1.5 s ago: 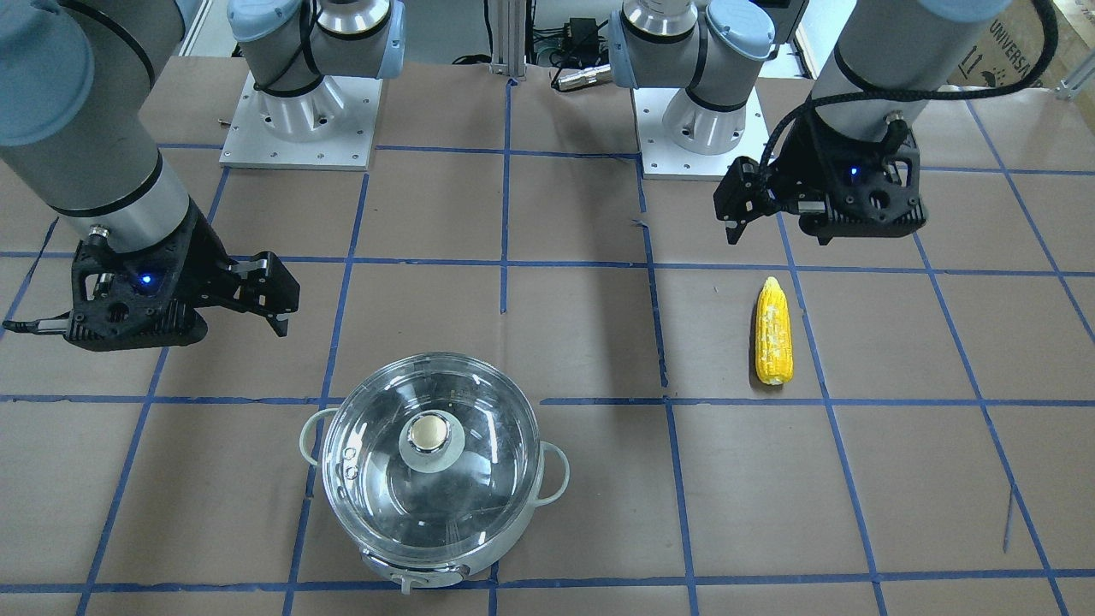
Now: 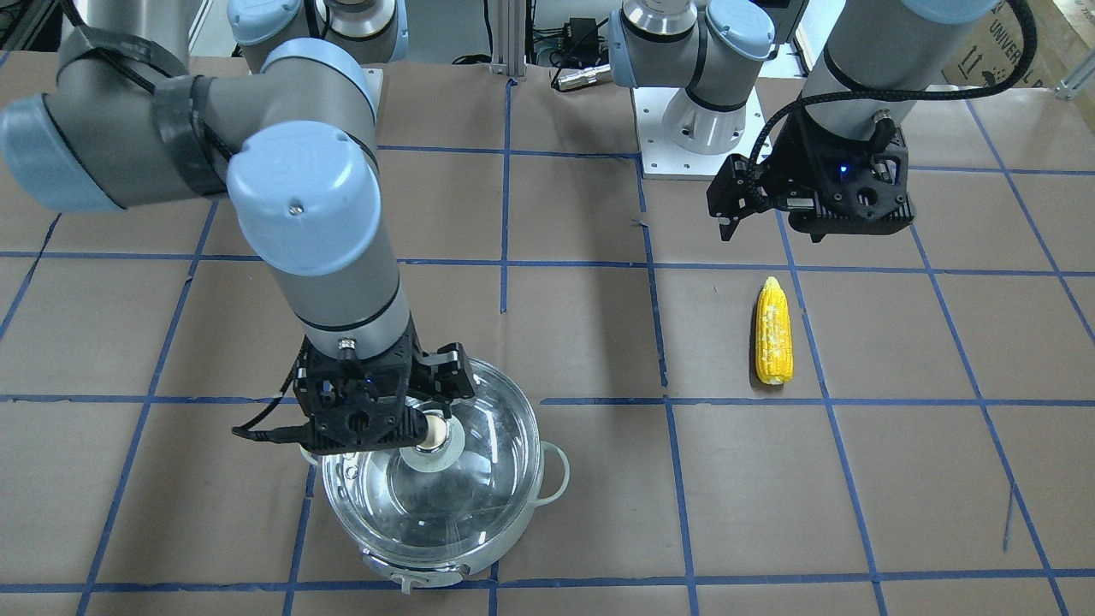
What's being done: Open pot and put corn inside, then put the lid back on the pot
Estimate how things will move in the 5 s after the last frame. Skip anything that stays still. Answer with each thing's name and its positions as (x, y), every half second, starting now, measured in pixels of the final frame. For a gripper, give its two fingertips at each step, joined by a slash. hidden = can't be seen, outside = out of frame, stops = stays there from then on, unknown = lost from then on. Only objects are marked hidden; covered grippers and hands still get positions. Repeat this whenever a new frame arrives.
glass pot lid with knob: (431, 453) (431, 452) (430, 451) (429, 450) (414, 434) (361, 409) (319, 387) (288, 369) (257, 351) (236, 343) (224, 345)
robot's left gripper: (809, 237)/(727, 235) (809, 235)/(727, 234) (809, 236)/(727, 234) (809, 236)/(727, 234) (819, 231)/(735, 230) (850, 252)/(769, 248) (857, 299)/(789, 292) (813, 349)/(754, 337) (798, 360)/(743, 347) (788, 362)/(754, 355) (785, 370)/(766, 367)
robot's right gripper: (438, 408)/(352, 417) (469, 440)/(387, 449) (461, 449)/(400, 455) (446, 443)/(405, 447) (430, 422)/(387, 426) (400, 400)/(357, 405) (318, 368)/(274, 376) (308, 354)/(265, 361) (273, 335)/(231, 342) (250, 331)/(209, 338) (238, 333)/(195, 338)

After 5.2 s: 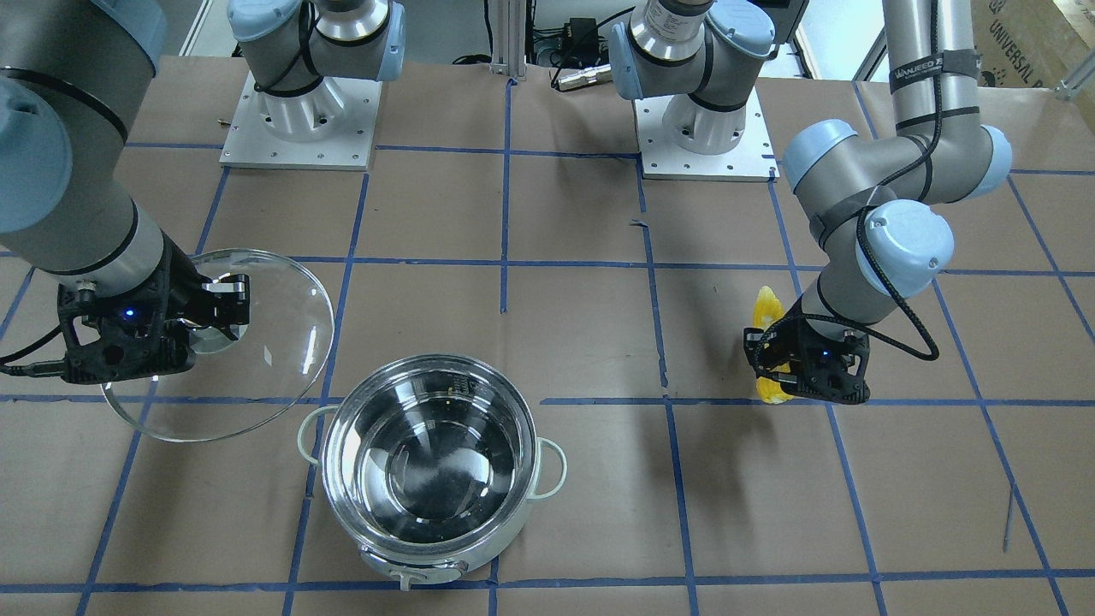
glass pot lid with knob: (219, 346) (202, 346) (184, 347) (161, 348) (134, 349) (202, 352) (280, 355) (370, 392) (410, 422) (421, 439) (427, 448)
yellow corn cob: (772, 346) (650, 396) (529, 446) (461, 475) (438, 487) (426, 477) (414, 465) stops
robot's left gripper: (778, 377)/(759, 374) (713, 406)/(690, 403) (550, 458)/(525, 455) (484, 491)/(458, 488) (504, 494)/(436, 488) (574, 485)/(489, 477) (727, 387)/(644, 374) (814, 258)/(728, 251) (831, 245)/(741, 238) (846, 225)/(757, 218) (844, 220)/(757, 215)
robot's right gripper: (235, 333)/(192, 339) (244, 333)/(201, 340) (216, 335)/(172, 341) (162, 337)/(118, 342) (146, 338)/(102, 342) (149, 335)/(105, 340) (270, 340)/(226, 345) (405, 373)/(363, 379) (439, 420)/(398, 428) (446, 436)/(405, 443) (450, 439)/(409, 446)

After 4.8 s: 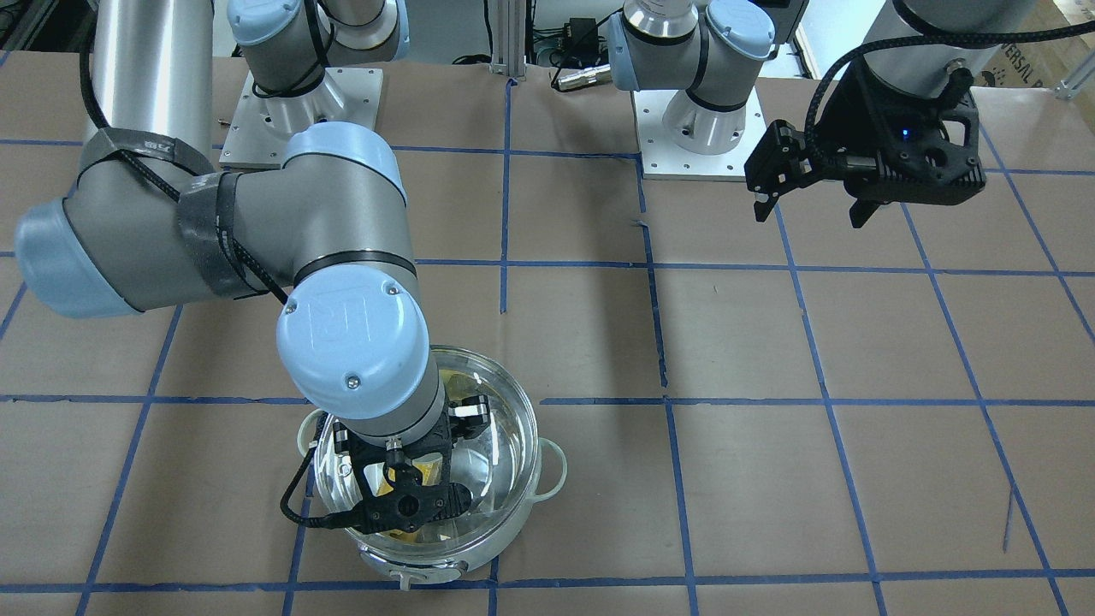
robot's right gripper: (447, 439)/(407, 446) (459, 434)/(419, 442) (466, 432)/(426, 440) (459, 438)/(419, 446) (449, 442)/(410, 450) (448, 446)/(408, 453) (459, 450)/(406, 460) (473, 444)/(393, 460) (448, 447)/(366, 462) (434, 445)/(351, 461) (467, 441)/(385, 451)

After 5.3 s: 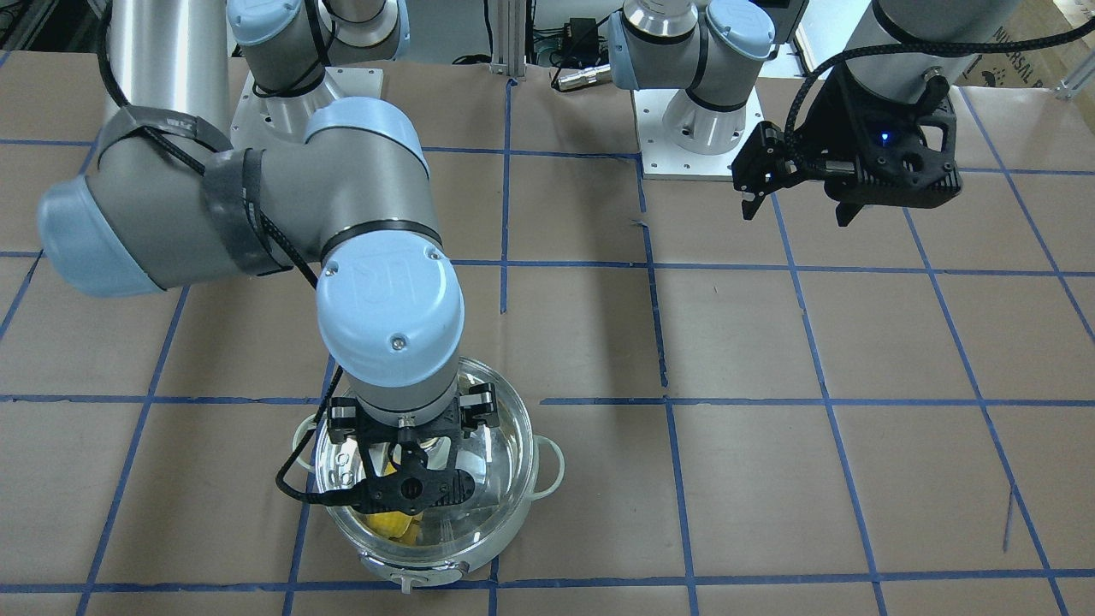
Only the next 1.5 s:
robot's right gripper: (461, 430)/(376, 438) (351, 371)/(257, 379) (287, 316)/(195, 320) (293, 307)/(203, 311)

